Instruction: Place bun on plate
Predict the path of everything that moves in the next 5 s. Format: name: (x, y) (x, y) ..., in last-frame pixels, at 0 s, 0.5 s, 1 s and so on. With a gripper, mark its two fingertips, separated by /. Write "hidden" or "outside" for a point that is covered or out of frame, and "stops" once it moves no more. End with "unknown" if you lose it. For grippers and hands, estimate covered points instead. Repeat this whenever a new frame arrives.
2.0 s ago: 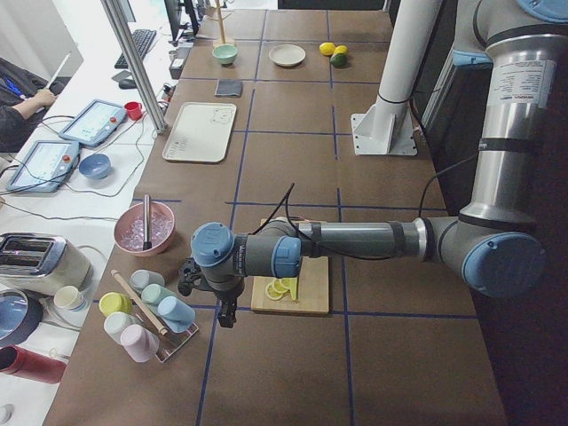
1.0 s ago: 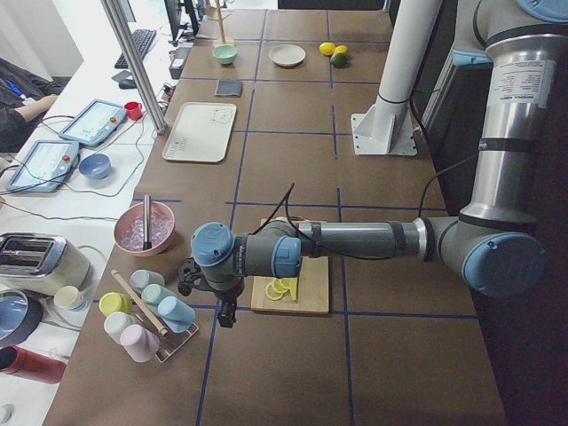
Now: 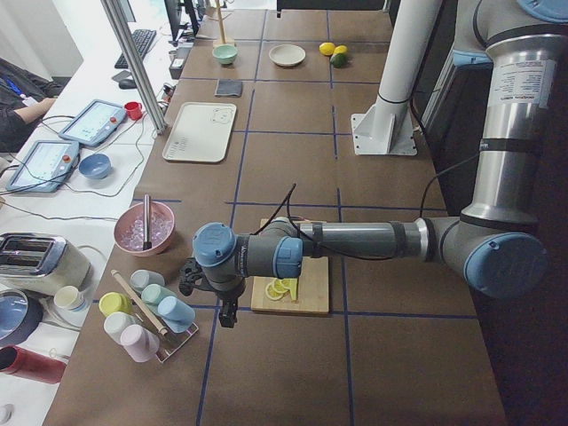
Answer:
cream round plate: (287, 55) (287, 55) (287, 55) (287, 55) (287, 55) (287, 56) (270, 54) (269, 76) (272, 104) (274, 123) (275, 125)
robot's right gripper: (279, 19)/(280, 13) (280, 38)/(281, 33) (285, 47)/(286, 41) (287, 49)/(288, 44) (288, 49)/(288, 48) (288, 47)/(288, 47) (275, 44)/(275, 44) (267, 70)/(267, 70) (274, 103)/(274, 103) (281, 112)/(281, 112) (282, 113)/(283, 112)

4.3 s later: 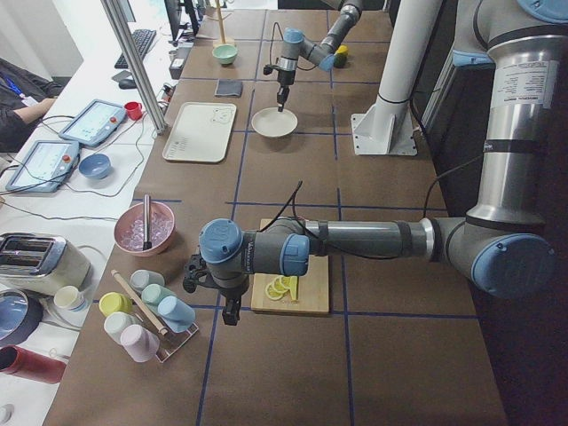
robot's left gripper: (236, 319)/(243, 286) (237, 319)/(243, 286) (236, 317)/(243, 285) (228, 297)/(236, 266) (245, 246)/(249, 219) (267, 217)/(267, 194) (274, 217)/(274, 196) (275, 228)/(276, 207) (282, 234)/(283, 214) (287, 237)/(288, 217) (287, 235)/(288, 219)
robot's right gripper: (280, 112)/(281, 112) (282, 112)/(282, 112) (281, 112)/(284, 109) (280, 101)/(285, 97) (274, 86)/(277, 79) (267, 65)/(268, 57) (266, 39)/(264, 31) (269, 26)/(266, 17) stops

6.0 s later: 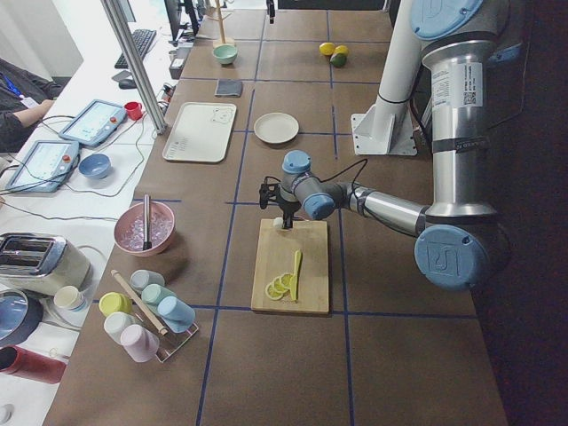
small white bun: (281, 223) (273, 201) (264, 178) (259, 156) (266, 132) (271, 127) (277, 121) (278, 122) (277, 126) stops
robot's left gripper: (286, 229)/(287, 225) (284, 222)/(284, 218) (273, 199)/(273, 196) (263, 160)/(263, 157) (271, 138)/(271, 135) (280, 129)/(280, 126) (285, 122)/(285, 120) (281, 128)/(281, 126) (281, 131)/(280, 127) (279, 132)/(279, 122) (267, 132)/(269, 119)
robot's right gripper: (272, 24)/(270, 16) (273, 21)/(271, 14) (278, 14)/(276, 7) stops

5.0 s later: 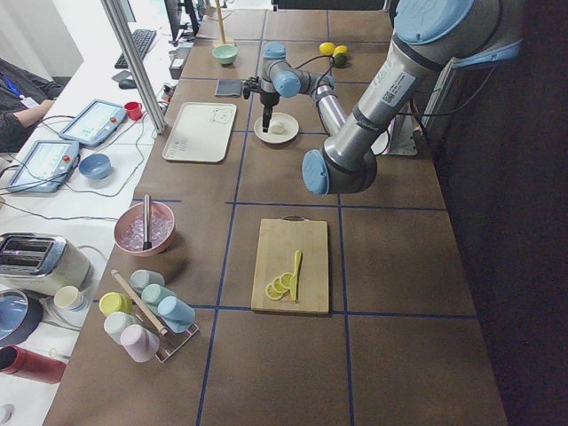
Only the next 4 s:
robot's left gripper: (265, 134)/(268, 121) (248, 163)/(255, 146) (226, 208)/(237, 187) (216, 273)/(226, 244) (241, 310)/(247, 277) (248, 316)/(254, 283) (246, 318)/(252, 286) (245, 324)/(252, 291) (246, 324)/(252, 291)

